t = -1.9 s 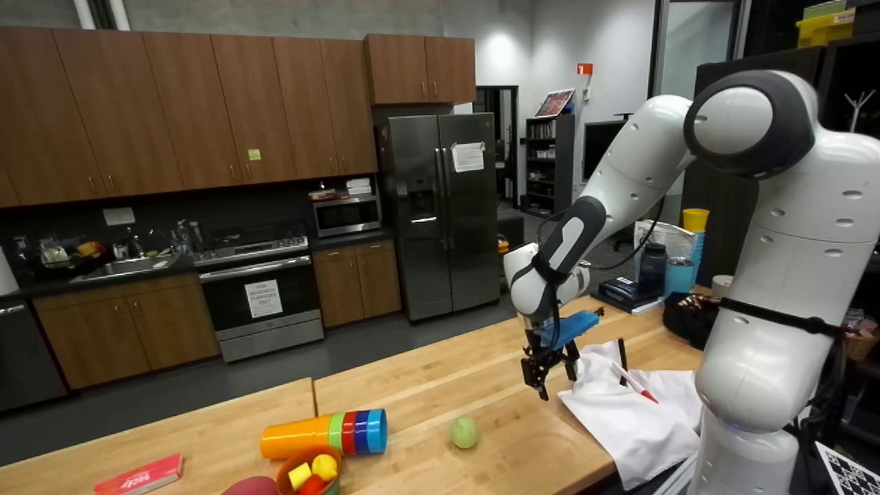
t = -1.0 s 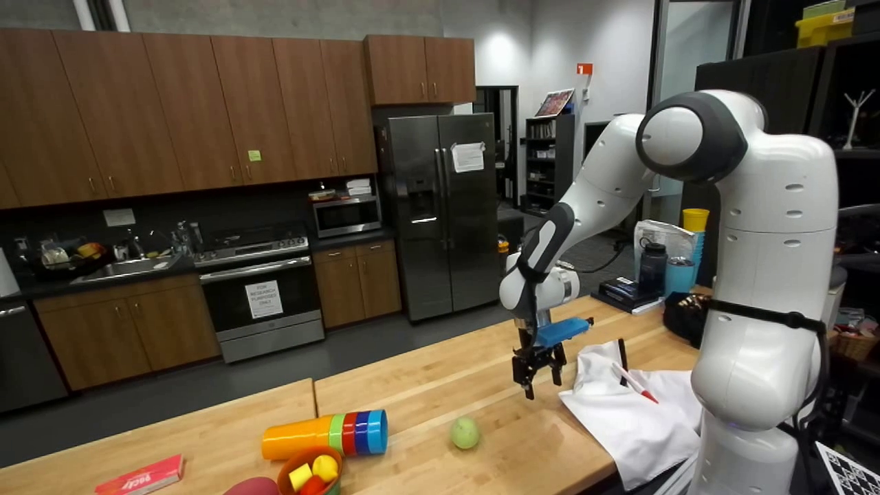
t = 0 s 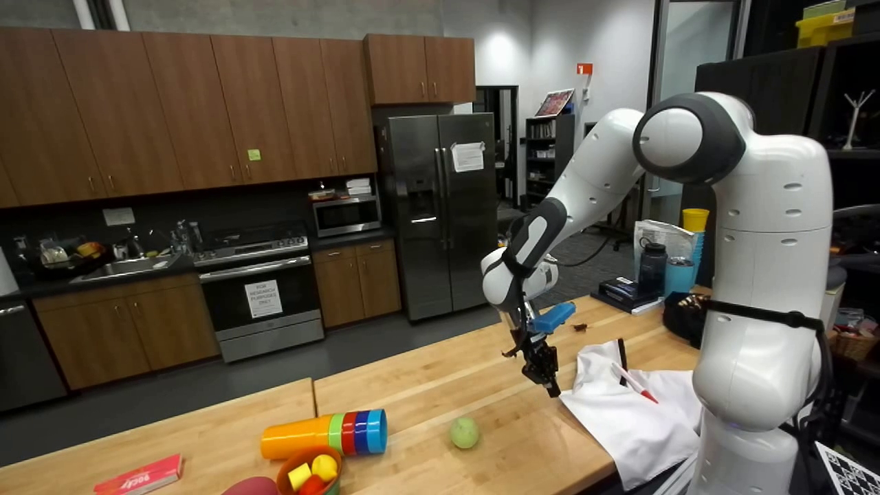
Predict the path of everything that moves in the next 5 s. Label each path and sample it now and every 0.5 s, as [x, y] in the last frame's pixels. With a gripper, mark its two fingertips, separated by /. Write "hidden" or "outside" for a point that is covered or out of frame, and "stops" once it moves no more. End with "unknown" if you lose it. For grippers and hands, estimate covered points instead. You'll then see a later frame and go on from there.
gripper: [557, 396]/[555, 398] [508, 427]/[508, 427] [514, 418]/[514, 418] [521, 396]/[521, 396] [524, 391]/[523, 397] [525, 390]/[522, 401] [533, 389]/[517, 404] [539, 402]/[516, 412] [536, 405]/[511, 413] [529, 405]/[496, 407] [541, 419]/[517, 422]

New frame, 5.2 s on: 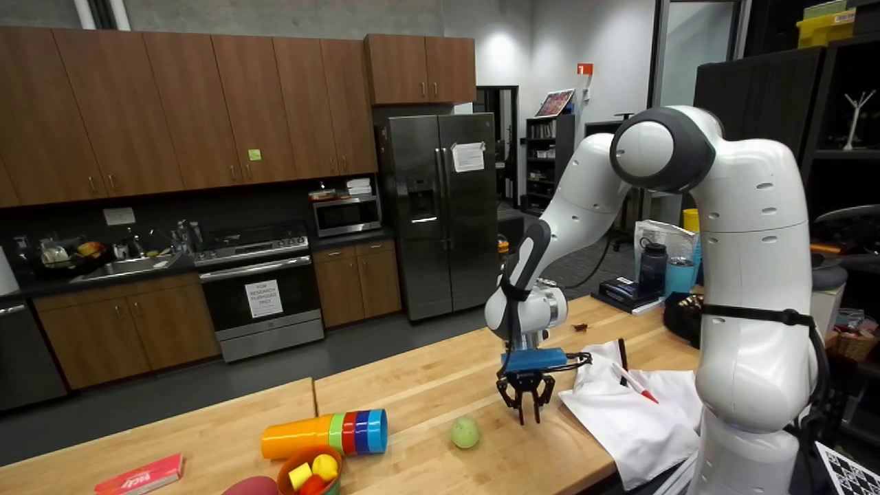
gripper: [537, 422]/[522, 424] [519, 418]/[519, 418] [516, 422]/[516, 422] [514, 418]/[514, 418] [509, 411]/[509, 411] [520, 417]/[520, 417] [527, 417]/[526, 418] [529, 417]/[526, 421] [545, 408]/[551, 419] [545, 398]/[560, 410] [543, 395]/[563, 407]

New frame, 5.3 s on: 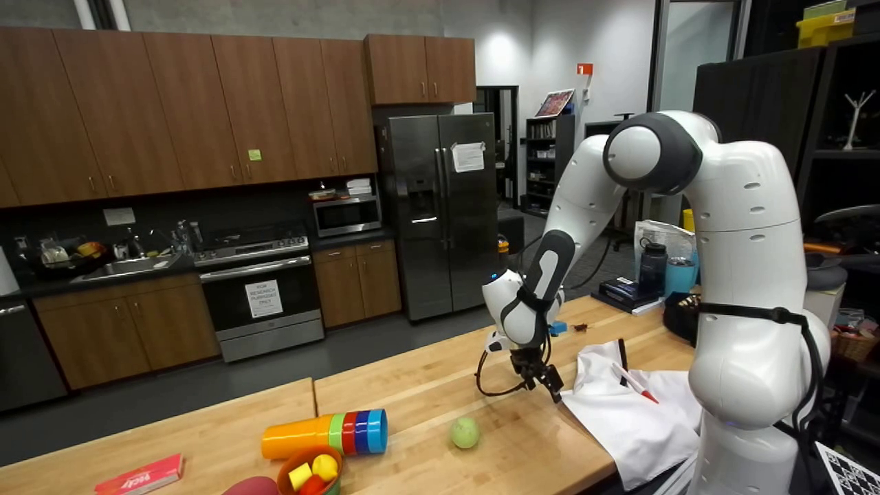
gripper: [534, 389]/[557, 400] [530, 394]/[557, 403] [518, 395]/[547, 404] [517, 395]/[548, 403] [513, 397]/[544, 405] [505, 401]/[539, 401] [506, 409]/[538, 400] [502, 409]/[536, 409] [488, 404]/[521, 413] [493, 410]/[528, 417] [484, 410]/[516, 421]

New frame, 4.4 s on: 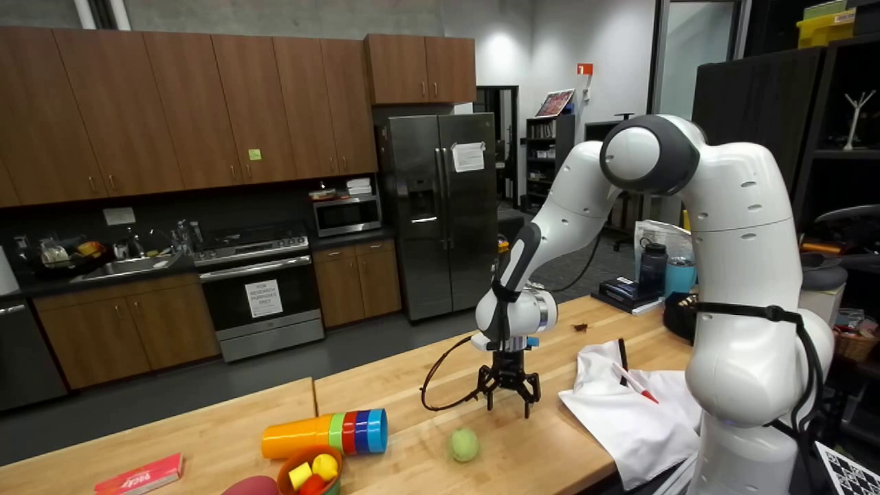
gripper: [492, 410]/[526, 417] [489, 411]/[523, 420] [473, 401]/[498, 419] [468, 387]/[486, 410] [462, 382]/[472, 406] [461, 365]/[455, 389] [470, 328]/[455, 349] [479, 374]/[461, 394] [475, 385]/[457, 406] [473, 411]/[454, 430] [476, 425]/[450, 437]

